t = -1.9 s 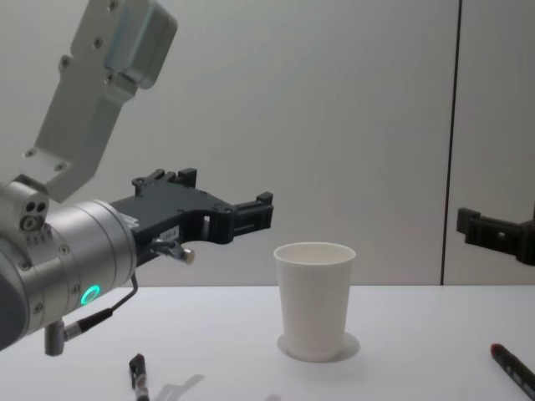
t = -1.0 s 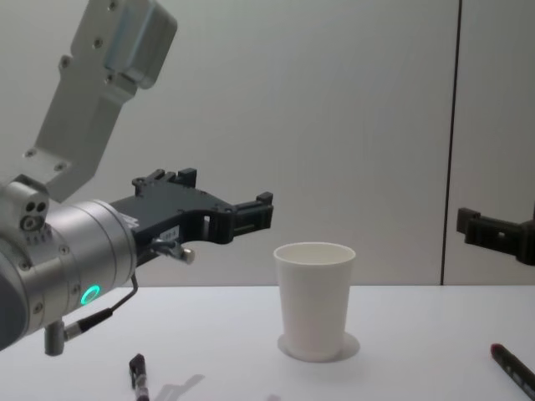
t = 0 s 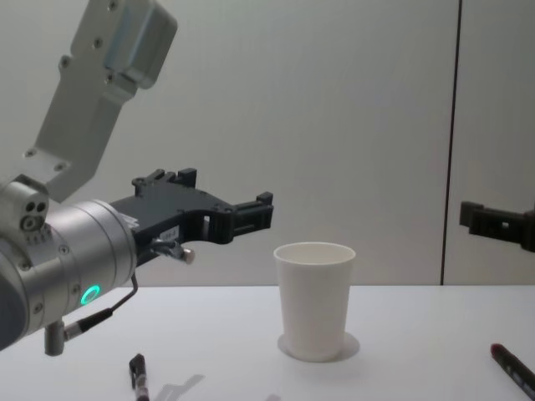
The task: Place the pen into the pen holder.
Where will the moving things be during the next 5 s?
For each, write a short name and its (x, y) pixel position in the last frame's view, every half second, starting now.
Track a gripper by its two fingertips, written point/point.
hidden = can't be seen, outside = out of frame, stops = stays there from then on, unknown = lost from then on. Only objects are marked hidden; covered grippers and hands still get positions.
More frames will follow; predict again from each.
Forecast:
right gripper: (466, 212)/(533, 195) (478, 224)/(533, 210) (485, 250)/(533, 235) (487, 263)/(533, 248) (490, 277)/(533, 262) (480, 292)/(533, 277) (471, 307)/(533, 292) (479, 317)/(533, 302) (492, 324)/(533, 308) (484, 327)/(533, 312) (471, 340)/(533, 326)

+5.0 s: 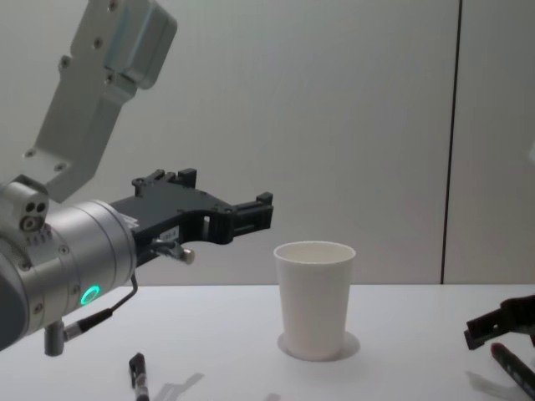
black marker with red ends: (520, 374) (520, 374) (520, 374) (520, 374) (522, 374) (522, 373) (516, 345) (509, 318) (503, 278) (496, 238) (486, 200)
right gripper: (471, 340)/(533, 326) (467, 352)/(533, 338) (471, 354)/(533, 340) (478, 355)/(533, 342) (493, 360)/(530, 351) (506, 364)/(518, 356) (496, 334)/(508, 326) (486, 304)/(499, 296) (474, 258)/(487, 251) (465, 211)/(478, 205) (455, 167)/(470, 159)

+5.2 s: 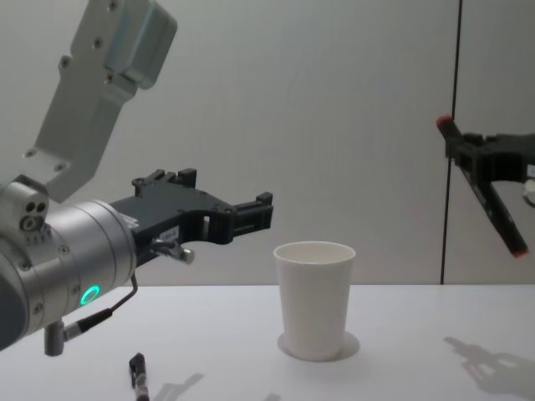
black marker with red ends: (481, 185) (455, 154) (419, 126) (396, 135) (373, 144) (355, 151) (338, 159) (325, 168) (320, 178) (313, 185) (297, 267)
right gripper: (451, 149)/(467, 140) (428, 116)/(448, 104) (400, 89)/(420, 75) (382, 98)/(402, 86) (363, 108)/(384, 96) (345, 115)/(366, 105) (327, 122)/(347, 113) (313, 130)/(333, 122) (307, 141)/(327, 133) (298, 148)/(318, 140) (293, 149)/(324, 145)

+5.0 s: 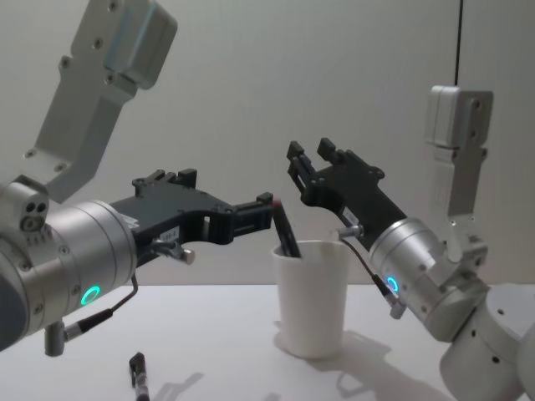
black marker with red ends: (297, 267) (299, 277) stops
left gripper: (189, 175)/(266, 200) (189, 175)/(266, 200) (189, 175)/(266, 200) (189, 175)/(266, 200) (189, 175)/(266, 200) (189, 175)/(266, 200) (188, 175)/(265, 199) (186, 175)/(263, 199) (161, 185)/(237, 211) (136, 213)/(210, 240) (120, 240)/(195, 267)
right gripper: (293, 149)/(324, 145) (292, 149)/(346, 144) (311, 143)/(375, 137) (359, 145)/(418, 138) (422, 163)/(467, 154) (485, 182)/(516, 171) (520, 201)/(533, 187) (533, 219)/(533, 204) outside outside outside

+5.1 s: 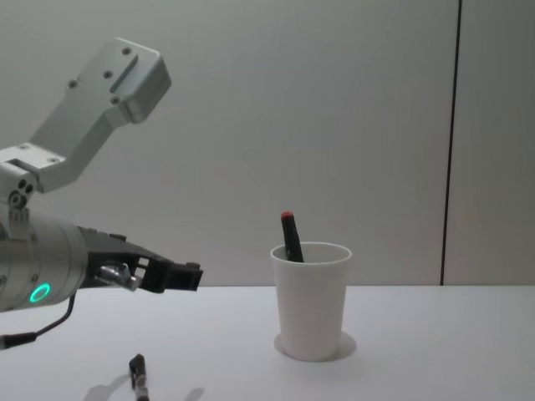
left gripper: (118, 246)/(193, 272) (114, 246)/(190, 272) (109, 254)/(185, 278) (103, 266)/(180, 289) (99, 279)/(175, 300) (97, 292)/(172, 313) (104, 308)/(177, 331) (101, 323)/(173, 347) (95, 335)/(168, 360) (95, 343)/(167, 370) (96, 350)/(167, 376)

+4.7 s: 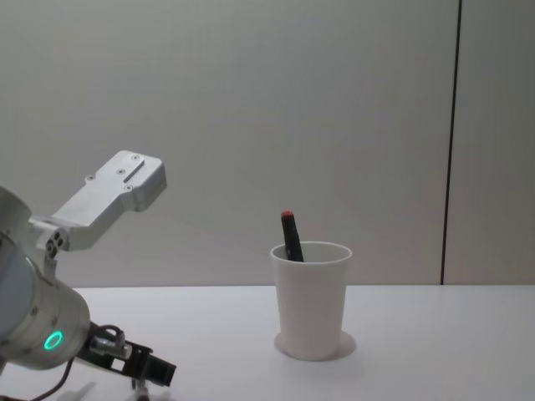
black ballpoint pen: (141, 388) (141, 388) (141, 388) (129, 388) (127, 389) (121, 384) (111, 351) (126, 306) (148, 260) (170, 213) (208, 188)
left gripper: (95, 347)/(168, 373) (97, 353)/(166, 378) (99, 359)/(165, 383) (121, 380)/(145, 386) (126, 384)/(139, 388) (121, 376)/(134, 381) (116, 339)/(128, 344) (130, 293)/(142, 298) (149, 246)/(162, 253) (168, 200)/(181, 207) (201, 175)/(215, 183)

